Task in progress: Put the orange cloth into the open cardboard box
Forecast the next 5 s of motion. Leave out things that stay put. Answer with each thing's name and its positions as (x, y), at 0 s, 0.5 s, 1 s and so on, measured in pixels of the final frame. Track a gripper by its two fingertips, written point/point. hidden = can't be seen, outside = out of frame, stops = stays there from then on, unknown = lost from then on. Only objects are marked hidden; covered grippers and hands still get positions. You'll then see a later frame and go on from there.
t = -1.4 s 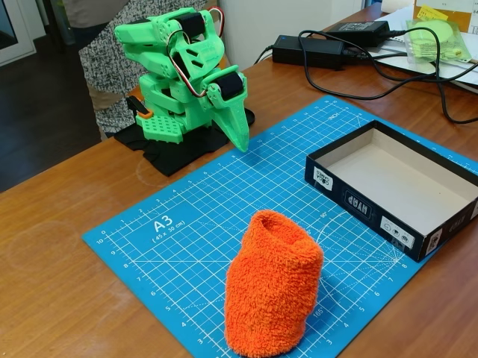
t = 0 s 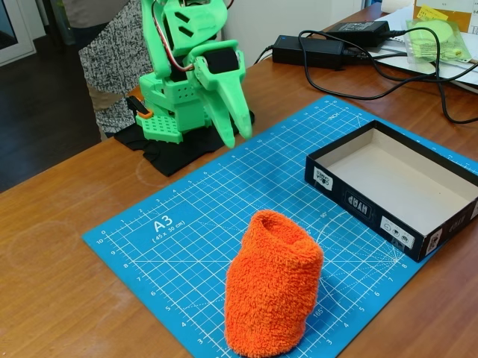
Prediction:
orange cloth: (273, 285) (275, 285) (279, 288) (287, 293) (291, 280) (372, 169) (408, 169) (414, 183) (409, 187) stops
gripper: (234, 150)/(245, 148) (238, 220)/(250, 237) (248, 251)/(261, 275) (265, 273)/(278, 295) (275, 281)/(277, 283) (348, 183)/(351, 183) (405, 160)/(408, 160) (400, 184)/(425, 185) (368, 86)/(398, 75) (262, 108)/(272, 91) (258, 146)/(265, 140)

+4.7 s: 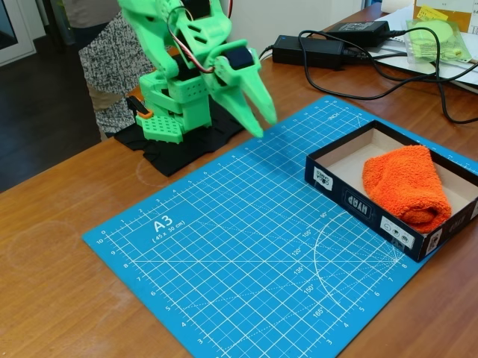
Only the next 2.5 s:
gripper: (263, 140)/(272, 133) (254, 157)/(260, 152) (251, 158)/(255, 155) (252, 157)/(255, 155) (248, 158)/(249, 157) (250, 157)/(250, 157)

